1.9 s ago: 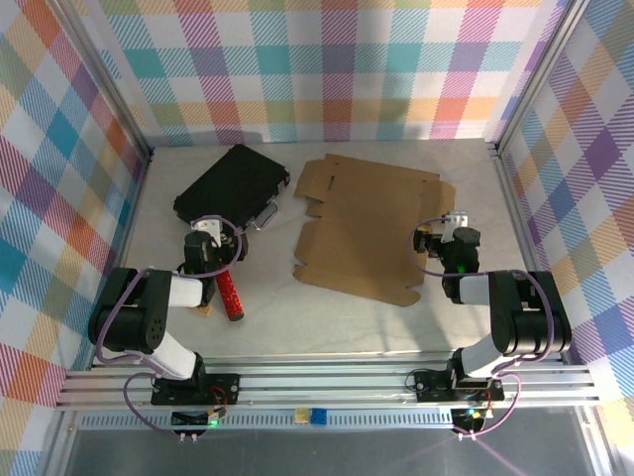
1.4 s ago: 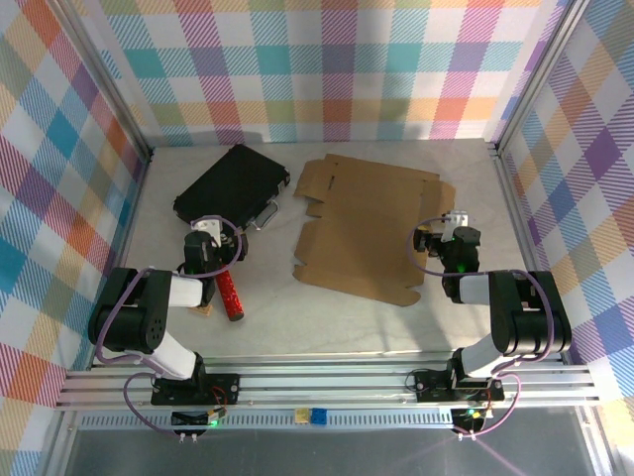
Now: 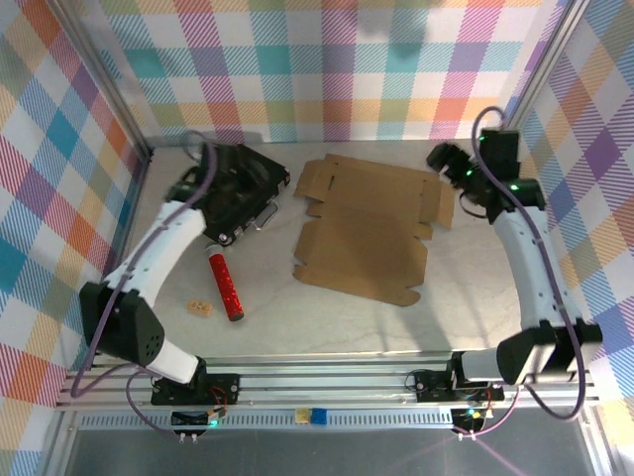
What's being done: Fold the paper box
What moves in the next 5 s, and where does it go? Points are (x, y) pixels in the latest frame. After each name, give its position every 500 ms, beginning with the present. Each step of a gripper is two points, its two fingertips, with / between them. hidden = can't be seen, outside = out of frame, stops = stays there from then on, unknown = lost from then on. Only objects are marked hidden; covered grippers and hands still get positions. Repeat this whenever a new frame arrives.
brown cardboard box: (369, 227) (369, 227) (371, 229) (381, 239) (380, 240) (374, 242) (371, 241) (371, 239) (376, 222) (382, 201) (434, 133)
robot's left gripper: (242, 190)/(260, 176) (344, 274)/(355, 270) (340, 270)/(350, 266) (318, 256)/(328, 251) (345, 268)/(357, 263) (322, 275)/(334, 273) (319, 274)/(331, 272) (317, 273)/(329, 272) (315, 272)/(327, 271) (327, 235)/(350, 230) (323, 153)/(344, 134)
robot's right gripper: (435, 158)/(461, 179) (391, 237)/(403, 247) (386, 254)/(397, 264) (384, 244)/(399, 257) (424, 228)/(437, 242) (456, 231)/(474, 250) (451, 234)/(466, 253) (449, 237)/(455, 248) (455, 244)/(455, 244) (457, 200)/(457, 200) (441, 115)/(442, 115)

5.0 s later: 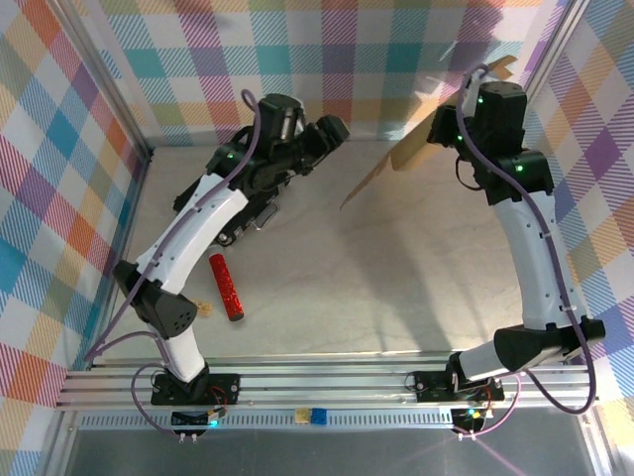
brown cardboard box: (434, 133) (375, 189) (352, 209) (348, 216) (351, 220) (351, 221) (351, 222) (352, 229) (354, 238) (354, 244) (355, 246)
robot's left gripper: (323, 152)/(343, 133) (250, 146)/(264, 120) (241, 187)/(262, 165) (264, 211)/(287, 197) (274, 207)/(297, 196) (282, 194)/(304, 183) (294, 198)/(304, 194) (296, 195)/(296, 195) (305, 197)/(305, 197) (312, 200)/(312, 200) (318, 200)/(319, 200)
robot's right gripper: (440, 114)/(441, 114) (324, 158)/(325, 158) (291, 207)/(292, 207) (298, 238)/(298, 238) (302, 240)/(302, 239) (300, 238)/(300, 237) (301, 241)/(301, 240) (299, 237)/(317, 222) (351, 151)/(376, 164) (332, 167)/(345, 184) (331, 176)/(340, 191)

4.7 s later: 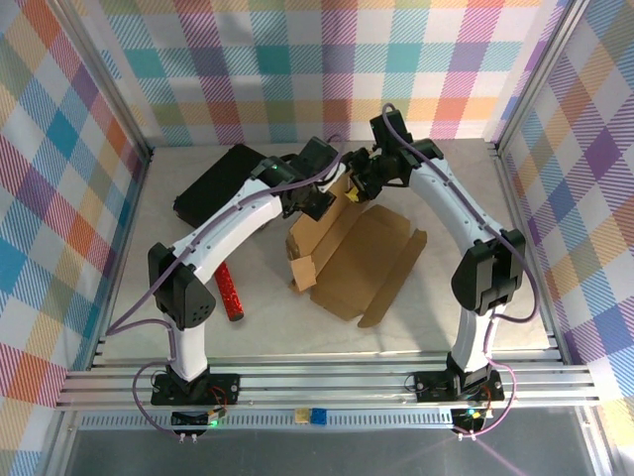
brown cardboard box: (354, 245) (356, 246) (348, 244) (348, 244) (348, 243) (347, 242) (351, 238) (356, 229) (361, 219) (366, 215) (370, 209)
robot's left gripper: (315, 201)/(315, 201) (321, 199)/(321, 199) (282, 183)/(309, 179) (289, 228)/(300, 204) (291, 229)/(296, 203) (297, 222)/(298, 213) (291, 204)/(294, 183) (247, 208)/(254, 193) (267, 210)/(272, 204) (295, 208)/(300, 202) (304, 212)/(310, 205)
robot's right gripper: (334, 175)/(345, 192) (332, 181)/(337, 189) (336, 182)/(336, 182) (335, 183)/(336, 183) (336, 181)/(337, 181) (338, 187)/(338, 188) (349, 184)/(349, 185) (378, 161)/(378, 162) (393, 153)/(393, 153) (396, 151)/(396, 152) (403, 144)/(403, 144)

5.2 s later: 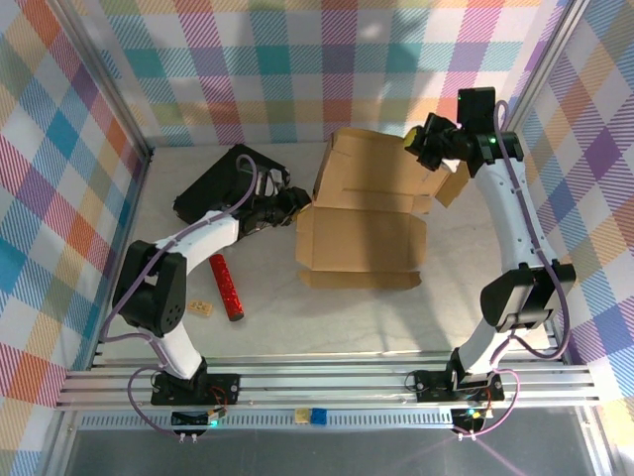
brown cardboard box: (371, 206) (369, 196) (367, 195) (365, 196) (366, 203) (372, 221) (374, 225) (372, 224) (370, 223) (370, 234) (372, 253)
robot's left gripper: (305, 210)/(311, 202) (291, 193)/(322, 194) (288, 177)/(326, 187) (279, 153)/(306, 155) (278, 152)/(278, 152) (279, 175)/(283, 176) (285, 206)/(318, 216) (287, 194)/(323, 204) (297, 188)/(298, 188) (285, 198)/(285, 198) (289, 233)/(293, 234)
robot's right gripper: (405, 141)/(405, 142) (408, 140)/(408, 140) (406, 142)/(406, 143) (404, 146)/(404, 146) (404, 149)/(404, 150) (402, 159)/(402, 160) (398, 165)/(398, 166) (396, 163)/(396, 164) (396, 164)/(396, 164) (383, 170)/(383, 170) (370, 185)/(370, 186)

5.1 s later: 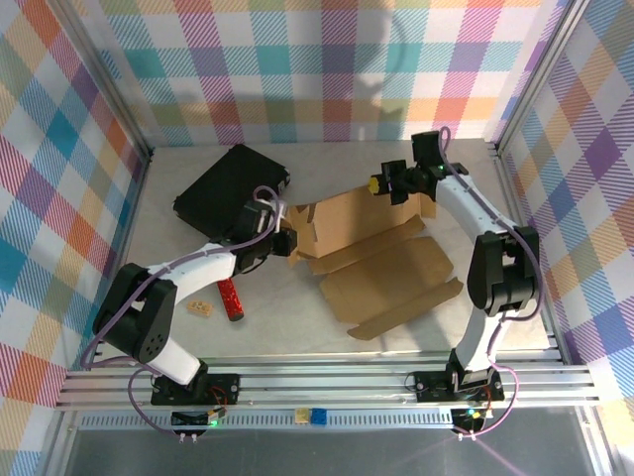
brown cardboard box: (372, 257) (369, 244) (366, 231) (364, 221) (366, 220) (366, 220) (367, 219) (373, 222) (376, 224) (378, 226) (385, 232)
robot's left gripper: (289, 237)/(294, 237) (276, 233)/(299, 232) (269, 235)/(288, 231) (270, 245)/(282, 243) (283, 240)/(295, 243) (282, 235)/(297, 240) (284, 231)/(299, 242) (302, 234)/(315, 242) (309, 233)/(324, 240) (305, 230)/(324, 237) (312, 232)/(331, 238)
robot's right gripper: (370, 185)/(370, 186) (367, 173)/(367, 173) (360, 179)/(360, 179) (360, 179)/(360, 180) (358, 176)/(358, 177) (357, 177)/(358, 177) (355, 175)/(355, 175) (355, 172)/(355, 172) (355, 174)/(355, 174) (359, 180)/(359, 181) (362, 183)/(362, 183)

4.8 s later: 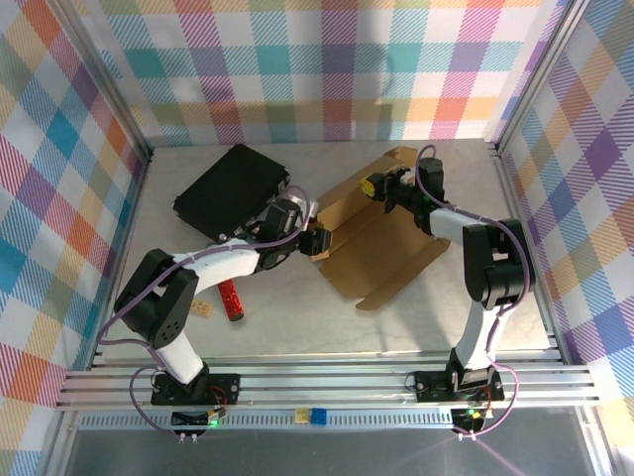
brown cardboard box: (381, 228) (390, 238) (392, 245) (381, 235) (367, 222) (356, 211) stops
robot's left gripper: (309, 231)/(328, 236) (314, 231)/(333, 236) (318, 231)/(337, 235) (311, 232)/(335, 237) (282, 217)/(304, 219) (255, 222)/(265, 223) (275, 217)/(285, 221) (289, 221)/(298, 226) (299, 224)/(306, 228) (284, 217)/(297, 227) (283, 218)/(290, 223)
robot's right gripper: (361, 182)/(361, 183) (366, 182)/(365, 183) (370, 186)/(370, 186) (369, 180)/(369, 181) (363, 172)/(363, 172) (361, 169)/(361, 170) (359, 169)/(359, 170) stops

